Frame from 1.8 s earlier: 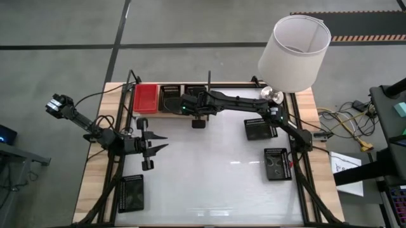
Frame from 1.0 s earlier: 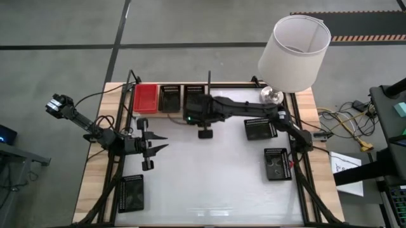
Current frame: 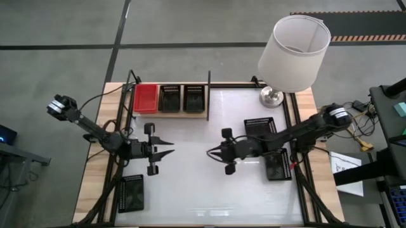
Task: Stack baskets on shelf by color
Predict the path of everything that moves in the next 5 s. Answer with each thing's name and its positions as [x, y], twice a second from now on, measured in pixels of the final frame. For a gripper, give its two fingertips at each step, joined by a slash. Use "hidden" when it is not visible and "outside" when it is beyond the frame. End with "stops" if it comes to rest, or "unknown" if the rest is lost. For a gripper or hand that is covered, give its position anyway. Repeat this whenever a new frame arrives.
black plastic basket: [131, 193] [131, 193] [131, 193] [131, 193] [131, 193] [131, 192] [145, 176] [163, 157] [174, 133] [175, 102] [171, 95]
robot's left gripper: [174, 145]/[174, 150] [192, 168]/[192, 173] [169, 203]/[170, 207] [135, 224]/[136, 227] [129, 210]/[131, 219] [131, 205]/[131, 211] [146, 213]/[146, 213] [167, 192]/[167, 192] [174, 148]/[174, 148] [172, 114]/[172, 114] [168, 109]/[168, 109]
robot's right gripper: [209, 152]/[208, 151] [221, 148]/[220, 147] [224, 150]/[224, 148] [224, 151]/[224, 150] [224, 152]/[224, 150] [224, 152]/[224, 150] [224, 152]/[224, 150] [223, 143]/[223, 141] stops

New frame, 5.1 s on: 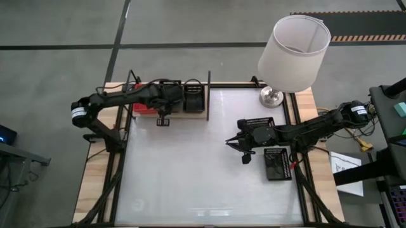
robot's left gripper: [167, 109]/[167, 109] [167, 109]/[167, 109] [168, 109]/[168, 109] [168, 109]/[168, 109] [169, 109]/[168, 110] [168, 109]/[168, 114] [172, 119]/[172, 120] [168, 113]/[168, 113] [169, 115]/[169, 115] [192, 140]/[192, 140] [188, 138]/[189, 138]
robot's right gripper: [224, 143]/[224, 141] [224, 143]/[224, 141] [224, 143]/[224, 141] [224, 143]/[224, 141] [224, 143]/[224, 141] [224, 143]/[224, 141] [224, 143]/[224, 141] [224, 143]/[224, 141] [225, 143]/[224, 142] [225, 140]/[225, 138] [239, 130]/[243, 127]

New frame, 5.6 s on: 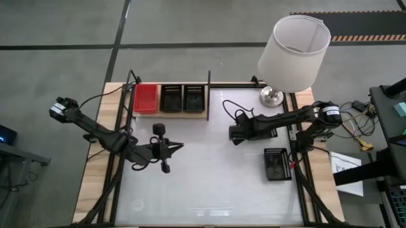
black plastic basket: [260, 129] [255, 131] [235, 141] [204, 141] [195, 101] [190, 95] [192, 93] [193, 94] [194, 95] [194, 98] [194, 98]
robot's left gripper: [184, 144]/[184, 144] [183, 144]/[183, 145] [179, 138]/[179, 138] [172, 133]/[172, 133] stops
robot's right gripper: [238, 131]/[244, 127] [240, 135]/[241, 134] [228, 157]/[228, 157] [205, 160]/[205, 160] [195, 117]/[195, 117] [186, 108]/[186, 108] [190, 106]/[190, 106] [192, 106]/[192, 106] [192, 105]/[192, 105] [192, 106]/[192, 103] [196, 121]/[196, 119]

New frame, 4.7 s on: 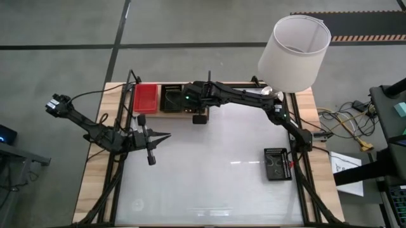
black plastic basket: [277, 164] [277, 164] [277, 164] [277, 164] [277, 164] [277, 164] [266, 163] [229, 141] [187, 115] [179, 103] [172, 94]
robot's left gripper: [171, 134]/[171, 135] [171, 134]/[171, 135] [171, 136]/[171, 136] [170, 137]/[170, 137] [170, 136]/[170, 137] [170, 136]/[170, 137] [170, 136]/[170, 137] [170, 136]/[170, 136] [168, 139]/[168, 139] [165, 142]/[165, 142] [165, 141]/[165, 142]
robot's right gripper: [193, 106]/[193, 103] [200, 135]/[200, 134] [218, 168]/[218, 168] [246, 175]/[246, 175] [274, 187]/[274, 181] [282, 189]/[282, 183] [270, 188]/[270, 187] [220, 165]/[220, 165] [189, 133]/[189, 132] [176, 112]/[176, 111] [174, 104]/[174, 104]

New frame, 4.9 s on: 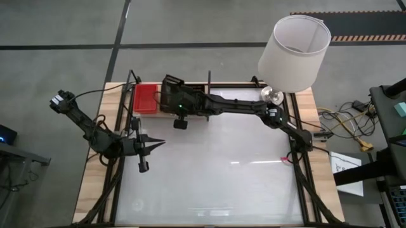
robot's left gripper: [165, 141]/[165, 142] [165, 142]/[165, 142] [165, 144]/[165, 145] [158, 151]/[158, 151] [149, 135]/[149, 136] [141, 122]/[142, 122] [141, 116]/[141, 116] stops
robot's right gripper: [174, 105]/[174, 105] [174, 104]/[174, 102] [183, 122]/[183, 118] [210, 146]/[210, 146] [245, 130]/[245, 130] [264, 121]/[264, 121] stops

